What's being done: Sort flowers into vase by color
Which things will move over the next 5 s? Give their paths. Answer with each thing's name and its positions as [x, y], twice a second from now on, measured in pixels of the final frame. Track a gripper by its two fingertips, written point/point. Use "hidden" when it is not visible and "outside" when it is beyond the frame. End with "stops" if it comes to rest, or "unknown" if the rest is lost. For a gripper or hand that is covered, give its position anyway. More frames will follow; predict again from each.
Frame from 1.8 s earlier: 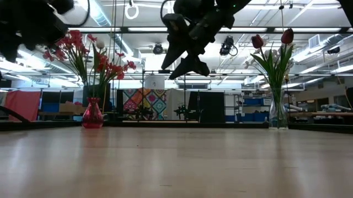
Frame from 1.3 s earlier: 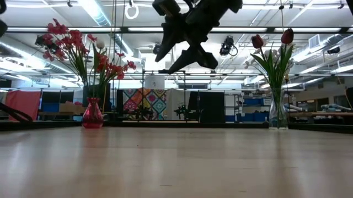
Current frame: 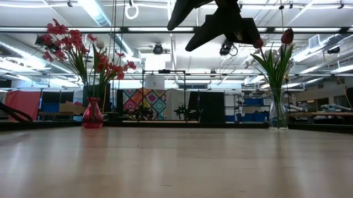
white tulip with green stem: hidden hidden [2, 70] [88, 36] [130, 41] [139, 41] [148, 36] [132, 27] [115, 21] [97, 32] [92, 44]
robot's left gripper: outside outside outside [99, 44]/[98, 45] [132, 41]/[131, 41] [137, 34]/[131, 32] [141, 36]/[146, 27] [145, 21]/[148, 15] [129, 27]/[129, 27] [94, 33]/[95, 33] [101, 36]/[101, 36]
robot's right gripper: [172, 31]/[189, 51] [167, 39]/[184, 55] outside/[125, 17] [119, 16]/[126, 37] [131, 27]/[134, 42] [143, 60]/[144, 61] [146, 39]/[146, 40] [143, 33]/[143, 33] [158, 61]/[163, 65] [166, 68]/[172, 73] [164, 67]/[170, 72]

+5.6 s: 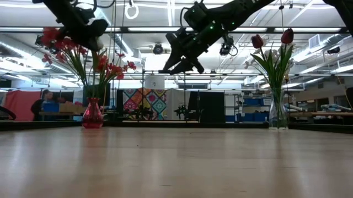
white tulip with green stem: [95, 59] [99, 67] [119, 76] stops
sprig of red blossoms: [68, 58] [60, 62] [65, 57] stops
robot's left gripper: [97, 51]/[98, 51] [90, 64]/[99, 62] [97, 43]/[105, 38] outside outside outside [175, 17]/[175, 17] [142, 41]/[142, 41] [130, 41]/[130, 41] [100, 38]/[100, 38] [88, 40]/[88, 40]
robot's right gripper: [164, 68]/[170, 73] [168, 74]/[175, 81] [177, 40]/[180, 49] [189, 2]/[190, 11] outside outside outside [247, 11]/[247, 11] [252, 32]/[252, 32] [253, 33]/[253, 33] [257, 37]/[257, 37]

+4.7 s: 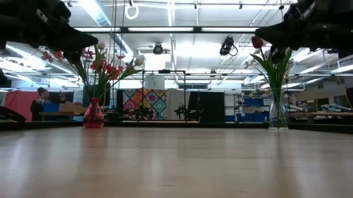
robot's left gripper: [97, 41]/[97, 41] [87, 42]/[87, 42] [86, 40]/[86, 40] [95, 44]/[95, 44] [89, 55]/[89, 55] [89, 48]/[89, 48] [85, 47]/[84, 47] [83, 47]/[83, 47] [83, 50]/[83, 49] stops
robot's right gripper: [255, 33]/[255, 33] [258, 44]/[258, 44] [261, 47]/[261, 47] [262, 46]/[262, 46] [266, 50]/[266, 50] [267, 48]/[266, 48] [267, 28]/[267, 28] [284, 24]/[284, 25] [282, 39]/[280, 42] [270, 48]/[270, 51] [270, 50]/[270, 53]

